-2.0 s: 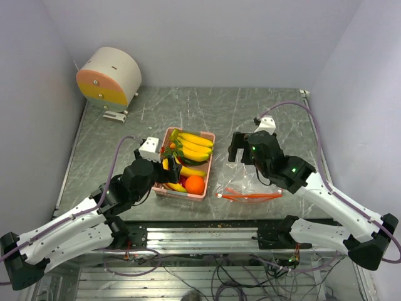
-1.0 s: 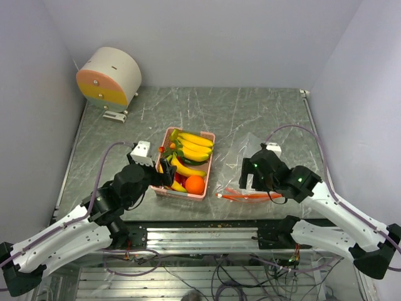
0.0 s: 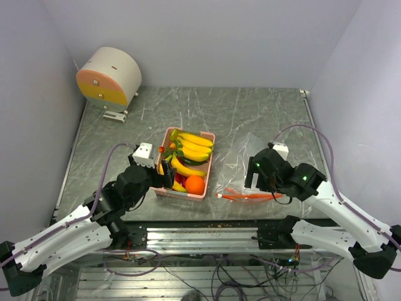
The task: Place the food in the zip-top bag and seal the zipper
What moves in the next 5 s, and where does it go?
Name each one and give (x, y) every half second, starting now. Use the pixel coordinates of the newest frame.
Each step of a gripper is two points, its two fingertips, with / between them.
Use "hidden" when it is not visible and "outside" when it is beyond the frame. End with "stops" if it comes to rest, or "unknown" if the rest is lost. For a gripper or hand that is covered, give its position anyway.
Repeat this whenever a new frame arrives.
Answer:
clear zip-top bag with orange zipper: (246, 171) (246, 171) (248, 165) (250, 140) (242, 128) (236, 128) (230, 130) (222, 133) (204, 134) (186, 135) (175, 135)
robot's left gripper: (154, 163)/(176, 168) (154, 163)/(175, 167) (153, 163)/(175, 167) (162, 160)/(181, 167) (191, 151)/(205, 166) (196, 145)/(209, 161) (202, 143)/(213, 155) (208, 143)/(211, 146) (170, 121)/(171, 121) (162, 134)/(163, 134) (166, 135)/(166, 135)
robot's right gripper: (247, 181)/(268, 184) (242, 173)/(263, 174) (252, 172)/(252, 172) (253, 141)/(253, 141) (242, 130)/(242, 130) (234, 131)/(234, 131) (231, 133)/(231, 133) (227, 138)/(227, 138) (224, 127)/(230, 129) (175, 156)/(188, 144) (178, 150)/(192, 141)

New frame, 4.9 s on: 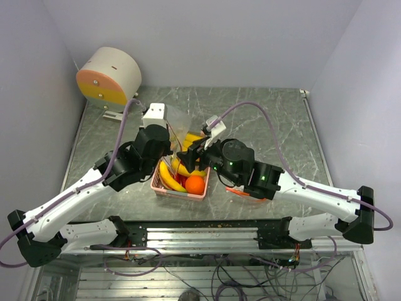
clear zip-top bag with orange zipper: (175, 135) (176, 133) (175, 132) (184, 129) (183, 128) (167, 128) (152, 129) (146, 139) (142, 151) (134, 154) (132, 154)
robot's left gripper: (166, 135)/(167, 135) (168, 135)/(169, 135) (152, 140)/(170, 141) (163, 142)/(181, 143) (169, 140)/(185, 140) (170, 142)/(171, 142) (129, 133)/(130, 133) (133, 153)/(134, 153) (131, 157)/(132, 157) (118, 158)/(118, 158) (123, 159)/(123, 159)
robot's right gripper: (178, 152)/(191, 142) (179, 144)/(187, 140) (200, 134)/(200, 134) (196, 132)/(196, 132) (193, 132)/(193, 132) (197, 132)/(197, 132) (179, 138)/(179, 138) (172, 143)/(173, 143) (175, 151)/(185, 146) (181, 139)/(192, 138) (173, 151)/(183, 149)

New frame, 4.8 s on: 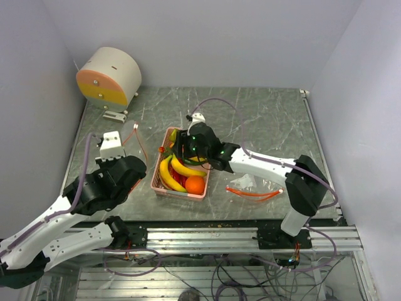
clear zip-top bag with orange zipper: (130, 154) (134, 154) (136, 155) (134, 156) (133, 156) (137, 156) (140, 155) (138, 154) (137, 154) (139, 153) (146, 153)
single yellow banana: (186, 169) (186, 169) (186, 169) (186, 169) (186, 170) (186, 170) (186, 171) (186, 171) (187, 168) (182, 158) (178, 152)
leafy sprig with small fruits: (172, 150) (172, 150) (172, 150) (172, 150) (172, 152) (172, 153) (172, 154) (173, 152) (177, 148) (181, 146) (181, 148)
robot's left gripper: (119, 159)/(119, 159) (124, 158)/(125, 158) (123, 159)/(124, 158) (122, 160)/(123, 160) (122, 160)/(123, 160) (125, 160)/(125, 160) (126, 158)/(127, 157) (124, 158)/(125, 157) (124, 158)/(125, 157) (126, 157)/(126, 157) (140, 156)/(140, 156)
robot's right gripper: (173, 148)/(182, 146) (169, 135)/(179, 135) (170, 133)/(180, 134) (169, 133)/(177, 134) (173, 134)/(178, 134) (184, 138)/(185, 138) (169, 163)/(179, 158) (171, 174)/(180, 168) (174, 170)/(178, 167) (173, 156)/(176, 152) (180, 149)/(180, 145)

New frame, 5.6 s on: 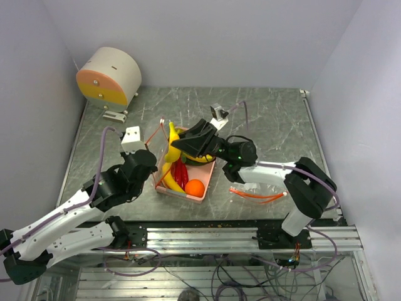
clear zip-top bag with orange zipper: (154, 152) (153, 152) (153, 151) (152, 151) (149, 154) (147, 156) (145, 157) (144, 157) stops
single yellow banana: (174, 144) (169, 151) (165, 158) (162, 164) (160, 169) (158, 170) (157, 170) (154, 171) (150, 173) stops
single yellow banana: (170, 177) (170, 177) (170, 177) (170, 177) (170, 177) (171, 177) (172, 178) (173, 174) (176, 156) (165, 149) (155, 149)
round orange fruit: (195, 188) (195, 188) (195, 188) (195, 188) (195, 188) (195, 187) (196, 185) (197, 181) (199, 174) stops
robot's left gripper: (148, 152)/(149, 152) (151, 149)/(151, 149) (147, 146)/(148, 146) (144, 147)/(145, 147) (140, 151)/(140, 151) (133, 154)/(133, 154) (132, 154)/(133, 154) (133, 154)/(133, 154) (133, 155)/(134, 155) (138, 157)/(139, 157) (140, 155)/(140, 154)
robot's right gripper: (172, 141)/(170, 138) (162, 143)/(163, 139) (157, 151)/(163, 145) (165, 150)/(172, 141) (183, 162)/(191, 155) (168, 180)/(176, 174) (161, 177)/(169, 171) (165, 176)/(169, 174) (175, 157)/(178, 153) (160, 153)/(161, 148) (148, 153)/(150, 148)

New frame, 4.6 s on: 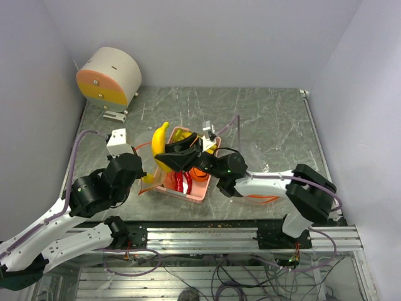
clear zip-top bag with orange zipper: (147, 160) (145, 161) (146, 161) (147, 161) (143, 162) (139, 164) (139, 165) (139, 165) (141, 165) (149, 162) (155, 157)
pink plastic basket: (187, 165) (187, 165) (187, 165) (187, 165) (187, 165) (187, 165) (187, 165) (199, 160) stops
single yellow banana: (149, 177) (149, 176) (147, 177) (145, 177) (141, 178) (137, 180) (137, 181) (137, 181) (139, 180) (146, 178) (152, 170)
single yellow banana: (160, 148) (152, 149) (150, 171) (150, 169) (146, 169) (142, 172) (142, 172) (142, 173) (144, 172) (151, 170) (156, 164)
bunch of yellow bananas: (196, 145) (196, 145) (196, 145) (196, 145) (196, 145) (196, 145) (196, 146) (199, 141) (198, 137) (193, 136) (181, 163)
round orange fruit: (200, 172) (200, 172) (200, 172) (200, 172) (200, 172) (200, 172) (200, 172) (212, 163) stops
red chili peppers: (183, 178) (183, 178) (183, 178) (183, 178) (183, 178) (183, 178) (184, 178) (201, 176) stops
leafy sprig with small fruits: (180, 154) (180, 154) (180, 154) (180, 154) (180, 154) (180, 154) (180, 155) (187, 160) (188, 162) (188, 162) (192, 161)
watermelon slice: (169, 177) (169, 177) (169, 177) (169, 177) (169, 177) (169, 177) (170, 177) (189, 180) (192, 180) (192, 180) hidden
robot's left gripper: (139, 157)/(140, 156) (140, 154)/(140, 154) (139, 154)/(139, 154) (138, 155)/(138, 155) (130, 157)/(131, 156) (126, 158)/(126, 158) (125, 160)/(126, 160) (125, 161)/(126, 161) (125, 161)/(126, 161) (138, 157)/(138, 157) (146, 150)/(147, 150)
robot's right gripper: (156, 153)/(157, 148) (146, 153)/(148, 148) (143, 161)/(152, 150) (157, 156)/(169, 145) (175, 129)/(189, 126) (166, 129)/(182, 127) (172, 134)/(184, 134) (179, 135)/(181, 135) (184, 128)/(188, 128) (193, 139)/(194, 137) (198, 174)/(196, 171)

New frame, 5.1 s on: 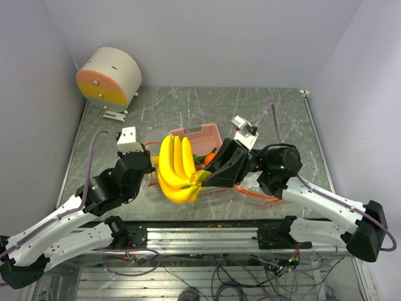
clear zip-top bag with orange zipper: (155, 156) (151, 152) (142, 154) (136, 157) (142, 163) (149, 162) (148, 165) (149, 166) (154, 165) (148, 166) (143, 167)
single yellow banana: (153, 168) (153, 161) (142, 170) (135, 179) (145, 187) (144, 182) (143, 188) hidden hidden (145, 187) (140, 191)
single yellow banana: (157, 162) (156, 156) (146, 165) (138, 175) (142, 180) (145, 178) (144, 183) hidden hidden (147, 182) (140, 185)
bunch of yellow bananas: (179, 170) (181, 184) (178, 175) (174, 165) (174, 159) (180, 164) (179, 165) (177, 174) (176, 184) (170, 174) (165, 166)
robot's left gripper: (148, 150)/(148, 150) (143, 146)/(143, 146) (145, 147)/(145, 147) (145, 150)/(146, 150) (147, 153)/(148, 153) (152, 154)/(153, 154) (152, 153)/(153, 153) (152, 154)/(153, 154) (153, 155)/(154, 155) (150, 158)/(150, 158) (154, 158)/(155, 158)
robot's right gripper: (201, 180)/(198, 177) (210, 195)/(206, 191) (193, 188)/(190, 186) (190, 159)/(187, 158) (194, 152)/(191, 151) (203, 160)/(200, 158) (200, 163)/(197, 162) (192, 175)/(189, 173) (199, 189)/(196, 186) (189, 176)/(187, 174) (178, 155)/(176, 155)

